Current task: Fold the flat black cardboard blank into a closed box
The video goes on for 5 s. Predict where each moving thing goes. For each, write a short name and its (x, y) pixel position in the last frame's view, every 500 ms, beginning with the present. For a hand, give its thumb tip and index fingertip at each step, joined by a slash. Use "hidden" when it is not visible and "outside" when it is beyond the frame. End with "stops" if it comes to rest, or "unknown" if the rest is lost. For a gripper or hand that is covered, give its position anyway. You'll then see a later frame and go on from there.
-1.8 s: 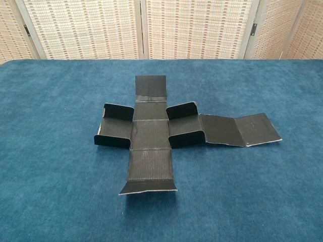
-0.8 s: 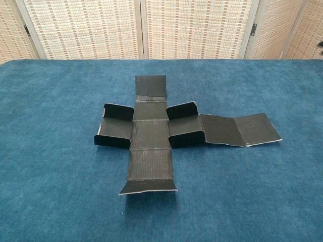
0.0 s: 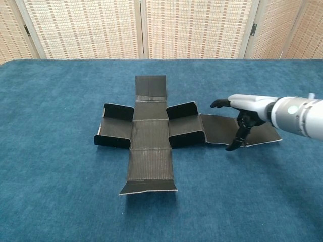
black cardboard box: (168, 134) (168, 134) (166, 133) (164, 134) (161, 138) (159, 138) (158, 139) (159, 137) (156, 136) (148, 133) (127, 99)
left robot hand: outside outside outside outside (68, 137)/(86, 92) (88, 143)/(109, 94) (111, 145)/(129, 94) (125, 151)/(139, 103) (132, 158)/(138, 116) (127, 155)/(130, 116) (108, 116)/(113, 90)
right robot hand: (227, 149)/(211, 106) (218, 149)/(204, 110) (214, 144)/(202, 110) (211, 141)/(199, 108) (208, 141)/(193, 107) (205, 140)/(190, 106) (201, 130)/(175, 99) (193, 116)/(152, 93) (183, 113)/(135, 96) (187, 114)/(136, 83) (228, 83)/(223, 49)

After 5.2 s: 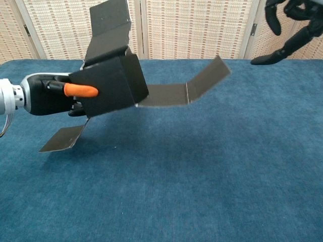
black cardboard box: (116, 78) (101, 43) (111, 56) (121, 75) (127, 101) (129, 111) (129, 121) (130, 133) (130, 134) (133, 134) (134, 134)
left robot hand: (97, 92)/(103, 75) (84, 38)/(103, 48) (96, 63)/(106, 59) (107, 91)/(110, 72) (115, 120)/(117, 90) (118, 138)/(120, 102) (118, 149)/(123, 111) (120, 161)/(126, 122) (118, 168)/(124, 124) (118, 171)/(124, 126) (121, 170)/(125, 125)
right robot hand: (251, 63)/(278, 34) (243, 52)/(270, 32) (163, 28)/(193, 4) (152, 58)/(169, 24) (156, 96)/(130, 52) (154, 116)/(133, 86) (153, 129)/(130, 107) (154, 140)/(136, 127) (154, 146)/(137, 133) (162, 150)/(137, 135) (170, 160)/(140, 139)

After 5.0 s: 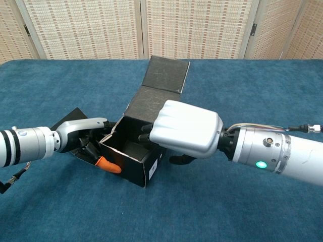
black cardboard box: (134, 134) (136, 135) (136, 135) (137, 130) (138, 132) (138, 131) (138, 131) (130, 124) (125, 121) (125, 121) (123, 113)
left robot hand: (121, 170)/(125, 125) (123, 171)/(127, 127) (123, 171)/(127, 127) (124, 168)/(126, 124) (125, 165)/(131, 117) (111, 144)/(121, 92) (94, 133)/(105, 80) (85, 130)/(97, 77) (86, 131)/(98, 78) (84, 132)/(97, 80) (76, 129)/(89, 76)
right robot hand: (170, 160)/(140, 139) (161, 158)/(141, 147) (161, 159)/(140, 146) (172, 154)/(141, 139) (186, 148)/(135, 108) (219, 165)/(193, 105) (188, 163)/(182, 111) (160, 144)/(162, 101) (152, 146)/(158, 104) (145, 155)/(155, 111) (135, 148)/(149, 110)

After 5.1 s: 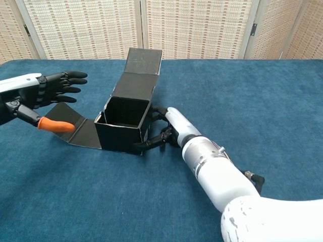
black cardboard box: (123, 111) (118, 77) (127, 57) (134, 74) (133, 91) (137, 111) (141, 126) (139, 123) (134, 111) (128, 108) (129, 109)
left robot hand: (75, 128)/(87, 75) (64, 131)/(76, 111) (84, 156)/(105, 128) (80, 102)/(95, 74) (91, 97)/(110, 71) (104, 129)/(125, 108) (111, 158)/(130, 139) (109, 161)/(132, 136) (103, 146)/(137, 106) (91, 131)/(111, 79) (86, 140)/(101, 92)
right robot hand: (134, 146)/(147, 109) (126, 104)/(143, 77) (146, 81)/(160, 61) (154, 100)/(167, 76) (154, 124)/(164, 90) (157, 145)/(163, 107) (161, 161)/(164, 121) (159, 161)/(161, 120) (152, 149)/(156, 110) (144, 145)/(150, 108) (155, 150)/(158, 106)

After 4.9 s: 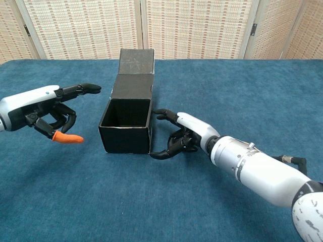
black cardboard box: (129, 109) (129, 109) (129, 109) (131, 106) (135, 98) (141, 102) (134, 123) (129, 133) (131, 132) (135, 128) (134, 131)
left robot hand: (83, 140)/(100, 90) (96, 141)/(104, 101) (111, 144)/(114, 105) (114, 140)/(117, 103) (116, 133)/(121, 95) (118, 140)/(126, 94) (120, 143)/(122, 103) (115, 150)/(119, 107) (99, 155)/(109, 106) (75, 145)/(91, 95) (67, 141)/(84, 89)
right robot hand: (150, 155)/(153, 111) (175, 132)/(175, 82) (200, 89)/(201, 35) (202, 92)/(205, 43) (196, 92)/(201, 58) (157, 85)/(156, 56) (132, 108)/(131, 62) (127, 129)/(117, 71) (136, 139)/(118, 86) (144, 137)/(127, 109) (139, 129)/(126, 107)

